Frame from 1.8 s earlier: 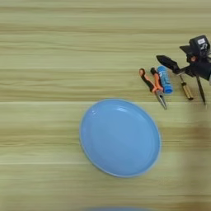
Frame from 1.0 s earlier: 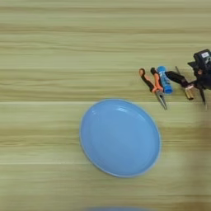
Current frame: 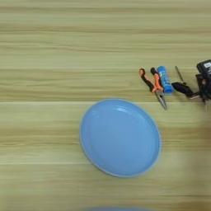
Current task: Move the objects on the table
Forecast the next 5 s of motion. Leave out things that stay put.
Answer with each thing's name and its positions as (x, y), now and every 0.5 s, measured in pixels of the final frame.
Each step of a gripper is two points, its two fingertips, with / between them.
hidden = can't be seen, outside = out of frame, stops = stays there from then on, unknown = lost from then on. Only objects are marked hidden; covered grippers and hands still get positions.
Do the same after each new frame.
screwdriver with yellow handle: (185, 84) (185, 84) (185, 84) (185, 84) (181, 84) (180, 83) (181, 81) (169, 47) (135, 64) (129, 77) (124, 90)
black robot gripper: (171, 84)/(196, 75) (172, 89)/(195, 80) (173, 90)/(191, 82) (175, 90)/(188, 86) (177, 90)/(185, 87) (180, 89)/(185, 86) (179, 86)/(185, 83) (168, 54)/(174, 50) (137, 71)/(141, 66) (132, 84)/(136, 78) (128, 96)/(130, 90)

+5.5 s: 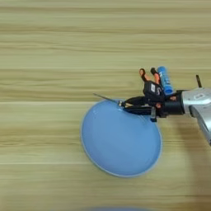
screwdriver with yellow handle: (118, 103) (115, 113) (112, 120) stops
blue glue stick: (165, 80) (165, 80) (165, 80) (165, 80) (165, 80) (165, 80) (165, 80) (165, 80) (171, 80) (176, 80) (176, 80)
black robot gripper: (123, 109)/(125, 102) (123, 112)/(124, 102) (123, 113)/(125, 98) (131, 87)/(141, 70) (143, 66)/(162, 54) (150, 67)/(172, 57) (156, 72)/(179, 64) (159, 77)/(182, 69) (163, 81)/(183, 74) (162, 84)/(183, 78) (163, 84)/(181, 79)

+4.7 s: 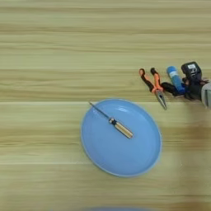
blue glue stick: (176, 80) (176, 80) (175, 80) (176, 79) (169, 63) (150, 49) (134, 70) (131, 84) (128, 95) (127, 101) (127, 104)
black robot gripper: (161, 85)/(182, 79) (165, 84)/(180, 80) (169, 83)/(180, 80) (171, 83)/(181, 79) (165, 67)/(175, 64) (146, 55)/(156, 48) (131, 76)/(138, 67) (129, 90)/(134, 80) (127, 102)/(131, 91) (126, 108)/(129, 96) (126, 110)/(129, 99)

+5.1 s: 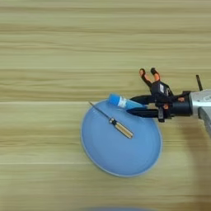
blue glue stick: (127, 104) (127, 110) (126, 115) stops
blue plate: (121, 138) (121, 138) (122, 137) (125, 136) stops
black robot gripper: (126, 111)/(130, 99) (127, 117)/(129, 105) (127, 121)/(129, 108) (127, 114)/(131, 94) (127, 99)/(137, 77) (132, 91)/(146, 74) (136, 83)/(154, 71) (139, 84)/(159, 74) (141, 85)/(159, 77) (143, 84)/(158, 78) (143, 83)/(157, 77)

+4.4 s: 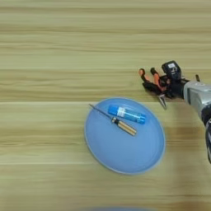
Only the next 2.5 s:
orange and black pliers: (154, 87) (153, 84) (152, 82) (147, 69) (141, 56) (135, 57)
black robot gripper: (143, 84)/(159, 78) (143, 83)/(157, 77) (143, 82)/(156, 76) (138, 71)/(150, 64) (132, 59)/(145, 51) (127, 62)/(138, 51)

